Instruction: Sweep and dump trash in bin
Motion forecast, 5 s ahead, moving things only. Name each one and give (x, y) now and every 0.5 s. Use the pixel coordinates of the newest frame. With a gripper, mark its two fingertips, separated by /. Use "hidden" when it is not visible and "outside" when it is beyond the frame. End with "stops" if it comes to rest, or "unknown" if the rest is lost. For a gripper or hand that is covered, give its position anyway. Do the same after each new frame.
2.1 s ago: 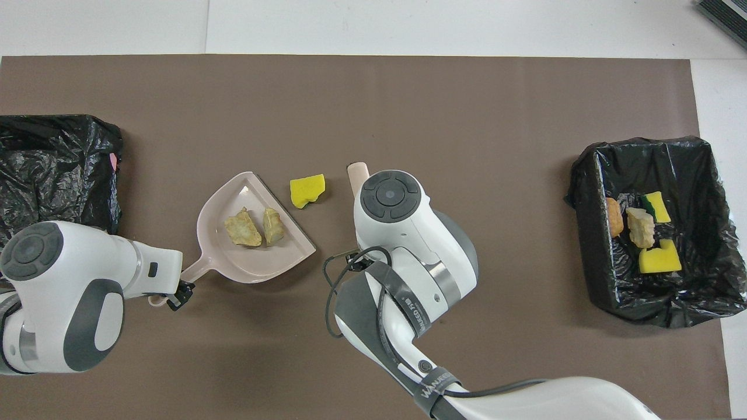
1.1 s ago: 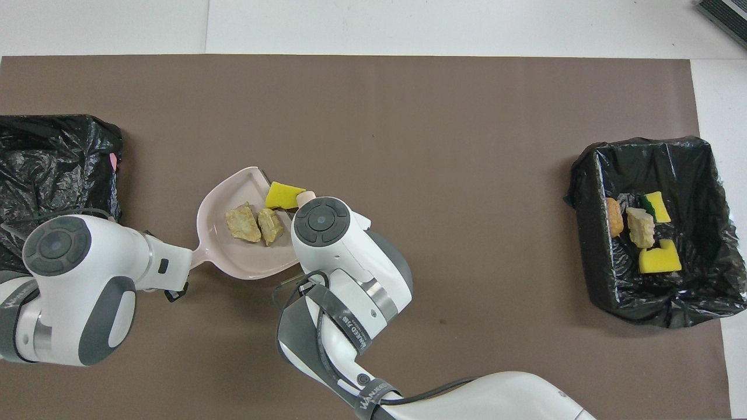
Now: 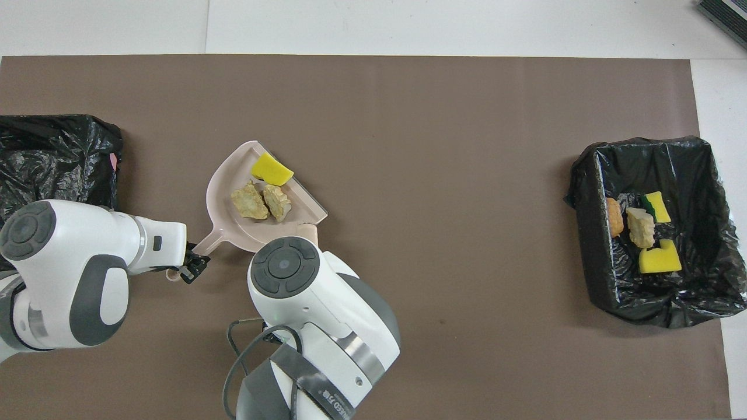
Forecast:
beige dustpan: (256, 205) (190, 179) (114, 152) (38, 177) (10, 227) (6, 235) (6, 231) hidden hidden (41, 184) (144, 193)
beige hand brush: (301, 296) (335, 316) (372, 337) (378, 339) (378, 338) (375, 343) stops
yellow sponge piece: (272, 169) (201, 137) (122, 104) (36, 136) (6, 184) (11, 191) (22, 185) (29, 174) (28, 170) hidden hidden
tan food chunk: (249, 202) (182, 175) (106, 147) (22, 178) hidden hidden hidden (8, 205) (4, 210) hidden hidden
tan food chunk: (277, 202) (211, 171) (137, 139) (49, 169) (9, 217) (19, 225) (35, 222) (34, 222) (20, 230) hidden hidden
robot's left gripper: (204, 259)/(195, 248) (170, 231)/(159, 221) (68, 220)/(55, 212) outside outside outside outside outside outside outside (85, 244)/(69, 231)
robot's right gripper: (317, 340)/(303, 341) (367, 358)/(353, 357) (396, 373)/(383, 375) (391, 374)/(378, 375) (390, 374)/(377, 375) (390, 373)/(377, 374) (389, 379)/(362, 383) (430, 339)/(378, 348) (514, 270)/(459, 288) (609, 224)/(555, 241) (693, 185)/(633, 190)

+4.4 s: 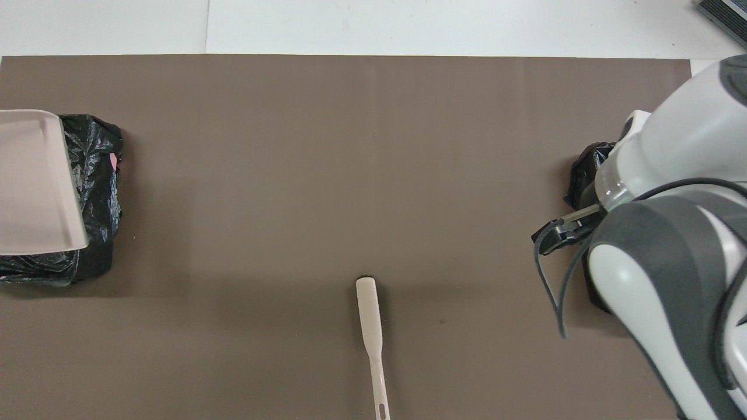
beige dustpan: (28, 183) (131, 192) (233, 200) (266, 198) (296, 195) (348, 179) (389, 176) stops
robot's left gripper: outside (63, 241)/(48, 227) (192, 268)/(174, 261) (239, 288)/(222, 285) (287, 257)/(271, 255) (353, 214)/(338, 214) (385, 229)/(371, 228) (384, 218)/(345, 217) (297, 185)/(251, 190) (183, 194)/(132, 193) (120, 215)/(58, 211)
robot's right gripper: (598, 229)/(544, 247) (683, 186)/(624, 193) (729, 203)/(666, 203) (717, 213)/(655, 213) stops

